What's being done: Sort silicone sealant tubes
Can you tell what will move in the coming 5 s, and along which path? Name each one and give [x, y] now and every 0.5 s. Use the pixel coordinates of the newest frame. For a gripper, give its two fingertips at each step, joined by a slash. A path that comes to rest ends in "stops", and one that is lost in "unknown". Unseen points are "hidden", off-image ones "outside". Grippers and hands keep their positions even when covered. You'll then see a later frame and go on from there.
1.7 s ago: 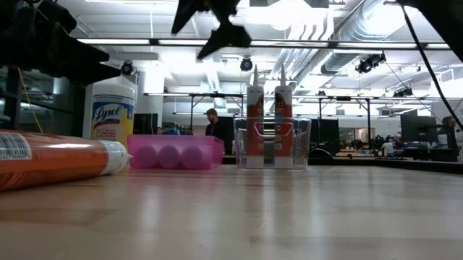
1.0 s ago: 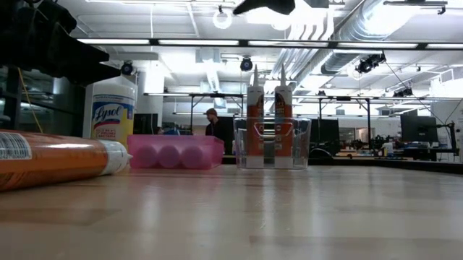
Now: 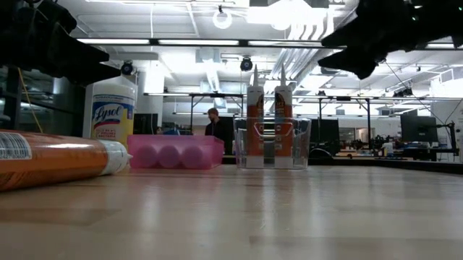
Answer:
robot's left gripper: [120, 73]/[109, 58] [120, 73]/[110, 58] [120, 73]/[109, 58] [120, 74]/[110, 58] [120, 74]/[109, 58] [119, 65]/[103, 42] [107, 56]/[80, 18] [109, 65]/[90, 24] [117, 64]/[108, 29] [128, 65]/[133, 38] [128, 49]/[143, 26]
robot's right gripper: [318, 43]/[316, 62] [333, 45]/[328, 59] stops

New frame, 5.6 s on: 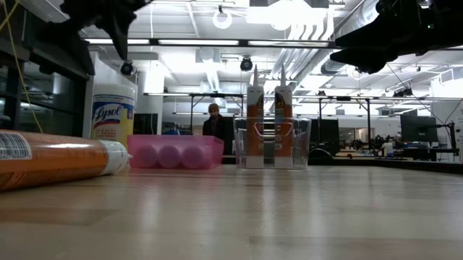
orange and white sealant tube: [58, 160] [58, 160] [58, 160] [58, 160] [58, 160] [58, 160] [58, 160] [58, 160] [59, 160] [62, 160] [68, 160]
robot's left gripper: [95, 76]/[126, 62] [99, 94]/[136, 79] [86, 98]/[124, 79] [96, 92]/[129, 54] [85, 90]/[140, 59] [58, 116]/[127, 103] [27, 124]/[98, 125] [27, 147]/[97, 151] [38, 163]/[105, 166] [37, 187]/[101, 195] [38, 191]/[99, 199]

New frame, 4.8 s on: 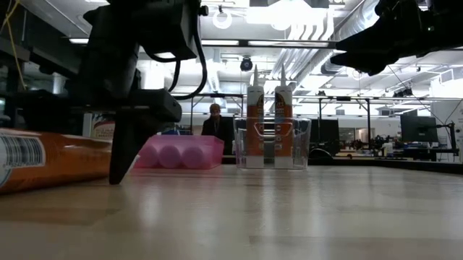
orange and white sealant tube: [64, 160] [72, 160] [74, 159] [118, 145] [162, 132] [211, 110] [239, 62] [250, 45] [246, 43] [257, 53] [264, 76]
robot's left gripper: [35, 191]/[102, 199] [49, 193]/[92, 198] [53, 193]/[84, 197] [63, 192]/[92, 195] [160, 160]/[181, 156] [231, 118]/[249, 109] [247, 67]/[260, 56] [265, 39]/[273, 28] [252, 42]/[261, 34] [255, 51]/[267, 46] [263, 80]/[275, 77]

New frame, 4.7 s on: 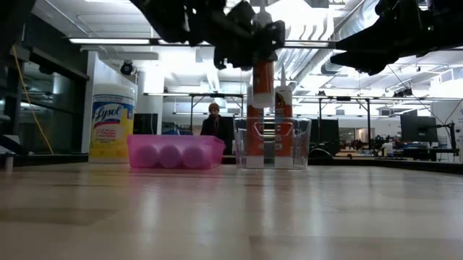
orange and white sealant tube: [263, 58] [265, 88] [268, 102] [269, 114] [269, 120] [270, 123] [271, 131] [273, 140] [276, 145] stops
orange and white sealant tube: [255, 123] [255, 123] [255, 123] [255, 123] [255, 123] [255, 123] [250, 125] [246, 127] [250, 134] stops
robot's left gripper: [261, 62]/[272, 58] [263, 86]/[275, 82] [265, 103]/[278, 100] [265, 116]/[278, 113] [267, 120]/[279, 118] [261, 121]/[286, 117] [263, 120]/[289, 116] [265, 114]/[291, 112] [277, 98]/[304, 95] [285, 68]/[311, 66] [285, 48]/[307, 43]

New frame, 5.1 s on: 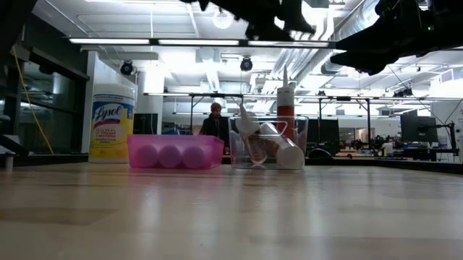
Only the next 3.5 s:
robot's left gripper: [291, 40]/[310, 32] [283, 25]/[288, 2] [232, 35]/[225, 9] [185, 47]/[174, 14] [156, 46]/[139, 12] [139, 56]/[117, 24] [134, 80]/[114, 52] [123, 111]/[104, 86]

